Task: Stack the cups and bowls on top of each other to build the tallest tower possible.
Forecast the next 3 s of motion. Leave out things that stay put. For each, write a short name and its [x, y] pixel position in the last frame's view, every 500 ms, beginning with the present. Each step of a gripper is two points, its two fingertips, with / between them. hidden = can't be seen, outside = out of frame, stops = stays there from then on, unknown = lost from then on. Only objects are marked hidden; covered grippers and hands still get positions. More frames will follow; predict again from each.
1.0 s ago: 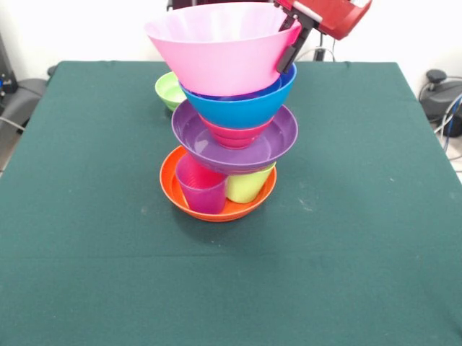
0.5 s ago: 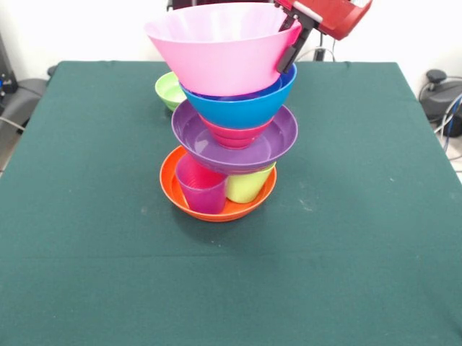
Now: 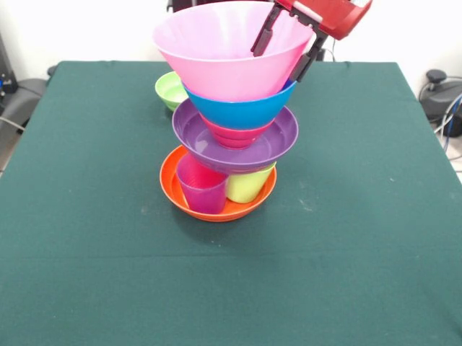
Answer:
gripper: [291, 77]/[263, 59] [291, 77]/[263, 59] [293, 76]/[264, 58] [301, 69]/[270, 51] [312, 64]/[280, 45] [329, 49]/[295, 29] [345, 27]/[309, 6]

